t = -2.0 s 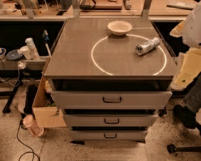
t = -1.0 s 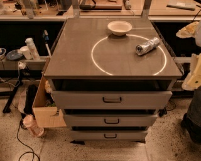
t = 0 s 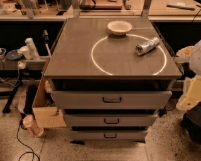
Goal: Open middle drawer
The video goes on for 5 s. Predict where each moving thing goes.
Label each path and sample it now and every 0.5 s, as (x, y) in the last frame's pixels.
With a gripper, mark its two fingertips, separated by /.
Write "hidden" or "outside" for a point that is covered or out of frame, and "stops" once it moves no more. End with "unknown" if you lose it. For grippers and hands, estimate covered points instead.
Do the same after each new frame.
robot gripper: (176, 54)/(178, 108) (169, 64)/(173, 117) (168, 70)/(171, 122) (164, 78)/(168, 128) (158, 85)/(166, 133) (155, 91)/(164, 138) (154, 94)/(161, 141) (153, 95)/(158, 143) (152, 98)/(154, 146) (150, 104)/(149, 149) (148, 107)/(146, 150)

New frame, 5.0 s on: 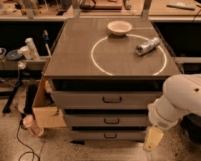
robot gripper: (148, 107)/(146, 150) (144, 109)/(142, 149) (141, 111)/(138, 148) (140, 112)/(137, 149) (137, 114)/(133, 149) (133, 115)/(133, 149) (129, 115)/(133, 149) (128, 115)/(134, 150) (128, 114)/(136, 151) (128, 113)/(135, 150) (128, 111)/(134, 149)

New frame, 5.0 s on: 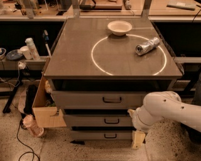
robot gripper: (128, 111)/(134, 149) (125, 111)/(131, 148) (124, 112)/(128, 147) (123, 113)/(125, 147) (122, 113)/(122, 146) (120, 114)/(119, 145) (119, 114)/(116, 145) (117, 115)/(115, 141) (116, 116)/(114, 138) (115, 118)/(113, 135) (115, 121)/(114, 131)

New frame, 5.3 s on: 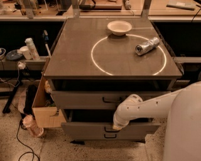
gray drawer with black handle: (111, 123) (111, 123) (111, 124) (111, 125) (111, 126) (111, 126) (111, 127) stops
robot gripper: (115, 123)/(115, 129) (115, 124)/(115, 129) (116, 126)/(115, 131) (117, 128)/(116, 133) (117, 129)/(117, 135) (117, 131)/(117, 137) (117, 133)/(117, 139) (118, 134)/(118, 140) (118, 135)/(118, 141) (118, 134)/(118, 141) (120, 128)/(119, 142)

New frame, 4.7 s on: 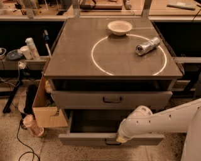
robot gripper: (118, 134)/(118, 141) (120, 126)/(119, 143) (122, 118)/(119, 144) (123, 114)/(119, 144) (122, 120)/(120, 138) (120, 126)/(120, 133) (120, 128)/(120, 131) (118, 126)/(118, 129) (117, 124)/(117, 127) (116, 126)/(117, 129) (116, 128)/(117, 131)

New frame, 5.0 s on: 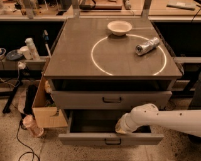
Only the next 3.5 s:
gray drawer with black handle: (111, 128) (111, 130) (111, 131) (112, 132) (112, 135) stops
robot gripper: (116, 128)/(117, 131) (117, 132)/(117, 135) (117, 135)/(118, 138) (119, 137)/(119, 140) (121, 142)/(122, 145) (121, 143)/(122, 146) (122, 143)/(122, 146) (121, 137)/(121, 147)

